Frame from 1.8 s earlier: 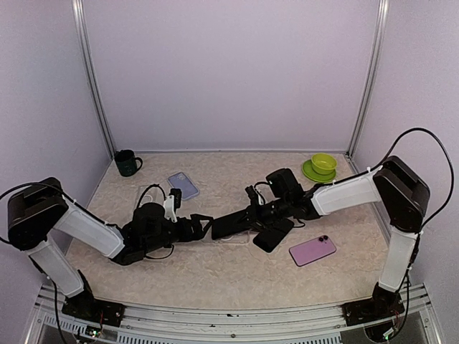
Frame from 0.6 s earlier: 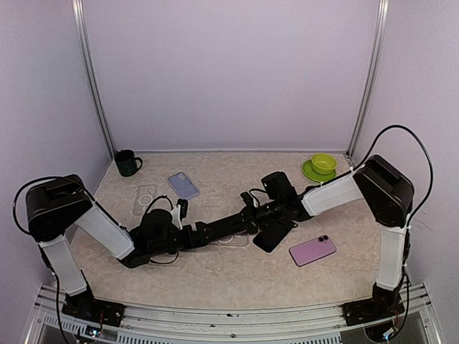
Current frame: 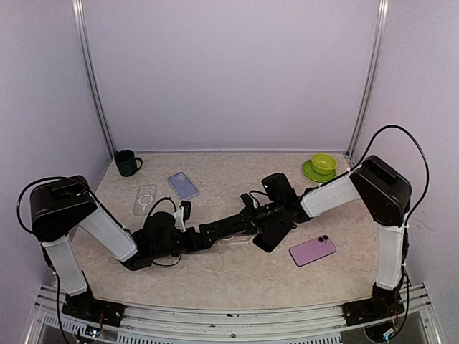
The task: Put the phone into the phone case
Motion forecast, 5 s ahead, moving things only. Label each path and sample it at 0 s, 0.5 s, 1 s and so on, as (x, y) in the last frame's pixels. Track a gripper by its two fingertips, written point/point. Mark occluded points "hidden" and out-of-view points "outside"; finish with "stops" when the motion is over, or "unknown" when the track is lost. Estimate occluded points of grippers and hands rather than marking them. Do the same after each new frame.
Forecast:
clear phone case: (227, 235) (227, 234) (227, 236) (227, 236) (227, 234) (228, 228) stops
robot's left gripper: (202, 236)/(221, 232) (202, 235)/(221, 230) (202, 233)/(221, 229) (200, 230)/(218, 226) (198, 232)/(215, 227) (204, 226)/(218, 221) (209, 225)/(220, 221) (215, 227)/(224, 224) (218, 227)/(224, 225) (220, 226)/(223, 224) (222, 225)/(223, 224)

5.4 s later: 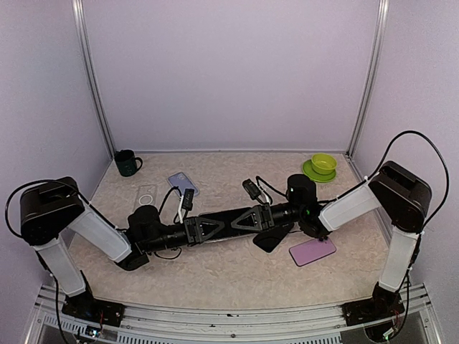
robot's left gripper: (222, 226)/(224, 225) (221, 227)/(221, 226) (218, 225)/(219, 224) (215, 225)/(216, 224) (213, 225)/(214, 224) (212, 224)/(213, 224) (216, 229)/(216, 230) (221, 230)/(221, 230) stops
robot's right gripper: (232, 226)/(232, 227) (231, 225)/(231, 226) (233, 223)/(233, 224) (236, 221)/(237, 222) (242, 219)/(244, 219) (248, 215)/(251, 213) (253, 226)/(252, 224) (254, 226)/(252, 224) (257, 226)/(253, 224) (254, 227)/(252, 226) (251, 227)/(250, 227)

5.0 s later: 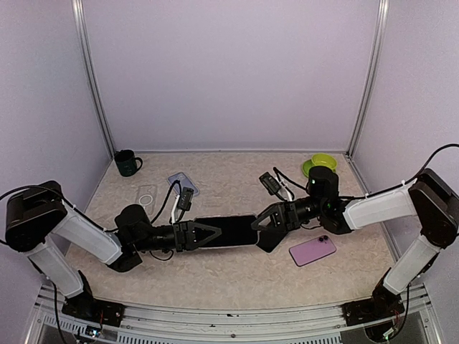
black phone with silver edge: (226, 231) (222, 229) (222, 229) (219, 229) (216, 226) (214, 223) (214, 223) (214, 225) (214, 226) (216, 230) (221, 234)
clear phone case: (226, 231) (222, 229) (222, 229) (219, 229) (216, 226) (214, 223) (214, 223) (214, 225) (214, 226) (216, 230) (221, 235)
robot's left gripper: (221, 231)/(221, 231) (218, 229)/(218, 229) (217, 229)/(217, 229) (215, 228)/(215, 228) (211, 225)/(211, 225) (210, 223)/(210, 223) (209, 223)/(210, 223) (209, 224)/(209, 224) (209, 225)/(210, 225) (213, 229)/(214, 229) (220, 234)/(221, 234)
robot's right gripper: (251, 227)/(250, 227) (246, 224)/(246, 224) (247, 224)/(247, 223) (248, 222)/(247, 221) (247, 223)/(247, 221) (242, 230)/(242, 228) (240, 228)/(240, 228) (240, 229)/(240, 229) (243, 230)/(247, 222) (245, 233)/(252, 216) (241, 240)/(248, 217)

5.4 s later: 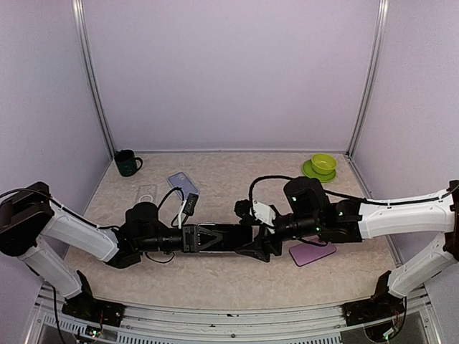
black phone with silver edge: (224, 237) (225, 240) (227, 241) (229, 243) (229, 245) (229, 246) (243, 220) (258, 189) (272, 171) (281, 165) (284, 173)
clear phone case: (224, 238) (225, 240) (227, 242) (229, 244) (229, 246) (229, 247) (243, 220) (258, 190) (272, 171) (281, 166) (284, 174)
robot's left gripper: (220, 237)/(221, 237) (221, 239)/(222, 239) (224, 241)/(225, 241) (225, 242)/(226, 242) (225, 245)/(226, 245) (213, 231)/(216, 230) (188, 217)/(193, 217) (164, 208)/(172, 205) (163, 213)/(173, 209) (164, 213)/(174, 209) (166, 215)/(177, 210)
robot's right gripper: (236, 252)/(241, 224) (228, 255)/(234, 225) (225, 261)/(230, 230) (224, 260)/(229, 231) (225, 262)/(229, 234) (224, 258)/(230, 230) (235, 233)/(246, 208) (250, 195)/(266, 175) (267, 172)/(283, 156) (276, 170)/(292, 157) (278, 179)/(292, 168)

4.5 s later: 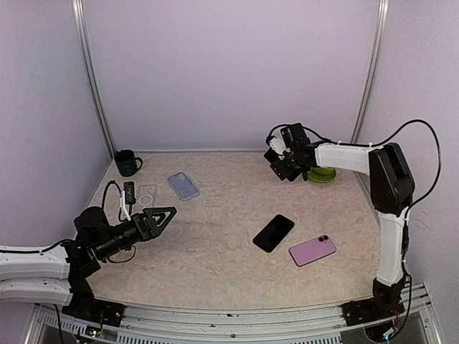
black phone with silver edge: (282, 165) (284, 174) (284, 176) stops
clear phone case: (282, 166) (284, 174) (284, 177) stops
robot's left gripper: (164, 213)/(174, 209) (166, 216)/(177, 210) (168, 217)/(180, 211) (170, 215)/(181, 209) (171, 214)/(182, 208) (171, 214)/(182, 209) (171, 210)/(183, 203) (166, 208)/(179, 200) (159, 210)/(173, 198) (152, 213)/(168, 199) (149, 213)/(166, 200)
robot's right gripper: (277, 170)/(292, 157) (278, 181)/(292, 169) (277, 182)/(291, 172) (278, 182)/(291, 171) (278, 182)/(292, 171) (278, 182)/(292, 170) (278, 179)/(295, 167) (285, 156)/(307, 154) (288, 161)/(310, 163) (287, 177)/(309, 177) (286, 179)/(308, 179)

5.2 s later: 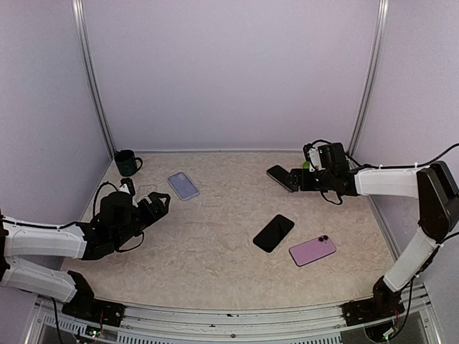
all-black phone: (273, 233) (273, 233) (273, 233) (273, 233) (266, 232) (259, 232) (253, 232) (254, 234) stops
robot's left gripper: (150, 210)/(168, 196) (147, 204)/(170, 191) (143, 207)/(165, 195) (158, 208)/(179, 199) (164, 214)/(187, 206) (162, 215)/(185, 207) (159, 218)/(182, 209) (158, 218)/(179, 209) stops
robot's right gripper: (286, 180)/(307, 180) (280, 188)/(300, 187) (274, 206)/(294, 203) (279, 226)/(299, 224) (273, 227)/(292, 227) (256, 219)/(274, 218) (234, 216)/(252, 214) (230, 228)/(249, 219) (237, 239)/(258, 227) (245, 246)/(265, 233) (246, 245)/(262, 234)

